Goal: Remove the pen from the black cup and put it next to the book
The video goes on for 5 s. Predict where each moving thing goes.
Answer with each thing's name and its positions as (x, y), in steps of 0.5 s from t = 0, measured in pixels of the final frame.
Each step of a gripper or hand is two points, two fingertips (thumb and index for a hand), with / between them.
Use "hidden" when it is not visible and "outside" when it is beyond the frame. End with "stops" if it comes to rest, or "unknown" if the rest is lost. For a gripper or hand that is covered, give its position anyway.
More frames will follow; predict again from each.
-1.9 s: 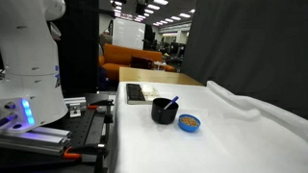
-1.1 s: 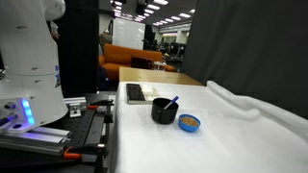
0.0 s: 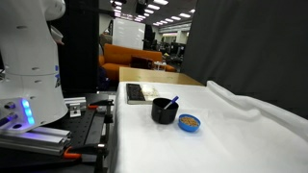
white VR controller: (54, 36) (64, 38) (74, 40) (79, 43) (81, 49) (76, 42) (72, 40) (73, 41) (79, 45) (80, 44) (81, 43)
human hand: (54, 38)/(64, 44) (64, 40)/(74, 46) (74, 42)/(84, 48) (79, 45)/(87, 52) (81, 50)/(90, 57) (77, 43)/(87, 49) (73, 42)/(82, 48) (73, 43)/(81, 50) (79, 46)/(88, 53) (80, 45)/(90, 52) (82, 44)/(92, 50)
gripper: (141, 14)/(141, 15) (141, 14)/(141, 15) (144, 12)/(144, 14) (146, 20)/(144, 23) (148, 28)/(143, 31) (154, 30)/(148, 34) (155, 30)/(148, 34) (154, 30)/(148, 34) (156, 33)/(149, 37) (161, 41)/(151, 45) (169, 45)/(159, 47)

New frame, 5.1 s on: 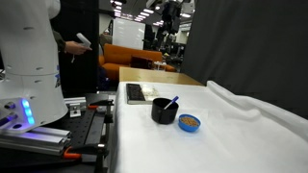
white VR controller: (81, 43) (80, 39) (89, 44) (84, 42) (80, 39) (78, 39) (82, 44) (86, 49) (83, 51) (76, 51) (71, 50)
human hand: (82, 44)/(92, 49) (81, 40)/(91, 46) (89, 46)/(99, 51) (85, 43)/(95, 49) (81, 41)/(91, 46) (79, 41)/(90, 46) (82, 46)/(93, 52) (86, 51)/(96, 57) (83, 53)/(94, 60) (75, 53)/(86, 60) (70, 51)/(81, 59)
gripper: (169, 45)/(159, 47) (169, 45)/(159, 47) (171, 47)/(160, 50) (177, 47)/(166, 50) (179, 46)/(168, 50) (179, 46)/(168, 50) (183, 48)/(172, 52) (189, 52)/(177, 56) (194, 59)/(182, 62) (189, 63)/(178, 65) (182, 68)/(172, 69)

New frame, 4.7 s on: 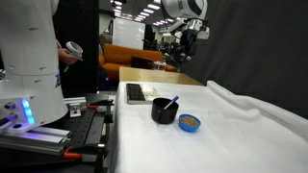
white VR controller: (73, 51) (70, 49) (67, 46) (73, 53) (80, 61) (77, 55) (73, 49) (69, 48) (61, 49) stops
human hand: (72, 53)/(82, 60) (69, 50)/(80, 57) (67, 47)/(77, 54) (73, 54)/(84, 61) (79, 62)/(90, 68) (77, 57)/(88, 63) (74, 50)/(85, 57) (70, 49)/(81, 56) (61, 52)/(71, 58) (60, 52)/(70, 58) (61, 54)/(71, 60)
gripper: (186, 65)/(176, 67) (180, 69)/(171, 70) (180, 69)/(171, 70) (180, 70)/(171, 71) (186, 71)/(178, 70) (191, 84)/(183, 81) (193, 84)/(185, 81) (193, 84)/(185, 82) (191, 90)/(184, 88) (185, 95)/(178, 92) (182, 95)/(175, 92)

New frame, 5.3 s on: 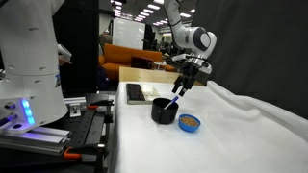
gripper: (181, 96)/(174, 93) (179, 98)/(172, 95) (179, 98)/(172, 95) (179, 98)/(172, 95) (178, 99)/(172, 96) (178, 99)/(172, 97) (179, 99)/(172, 97) (179, 99)/(172, 97) (178, 99)/(172, 97) (176, 101)/(173, 99) (175, 101)/(174, 100)

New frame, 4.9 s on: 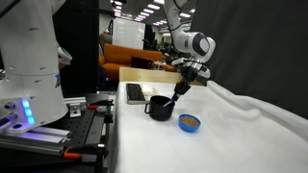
pen with blue cap: (165, 105) (166, 105) (169, 103) (172, 101) (175, 98) (179, 92) (183, 86) (183, 83) (182, 80) (178, 80) (171, 83)
white VR controller: (62, 57) (62, 55) (65, 53) (68, 50) (71, 46) (75, 42) (78, 37) (80, 36) (80, 35) (78, 35) (74, 35)
human hand: (62, 59)/(70, 64) (62, 58)/(71, 63) (65, 55)/(74, 60) (68, 52)/(78, 56) (72, 48)/(81, 52) (75, 43)/(85, 47) (79, 39)/(89, 42) (81, 37)/(91, 40) (81, 36)/(90, 39) (78, 36)/(87, 39) (75, 36)/(83, 39)
gripper: (175, 101)/(174, 100) (176, 101)/(174, 101) (178, 100)/(177, 100) (182, 96)/(181, 96) (185, 92)/(184, 92) (190, 83)/(189, 83) (192, 78)/(191, 78) (192, 74)/(190, 74) (188, 72)/(186, 72) (185, 72)/(183, 72) (176, 75)/(174, 76)

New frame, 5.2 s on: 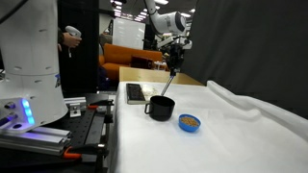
pen with blue cap: (168, 84) (169, 85) (171, 85) (175, 86) (173, 84) (172, 81) (170, 79) (168, 78) (166, 77) stops
gripper: (174, 76)/(172, 76) (172, 76)/(171, 77) (178, 77)/(176, 77) (181, 77)/(179, 78) (180, 76)/(178, 77) (179, 73)/(177, 73) (175, 71)/(173, 72) (173, 70)/(171, 71) (170, 70)/(168, 71) stops

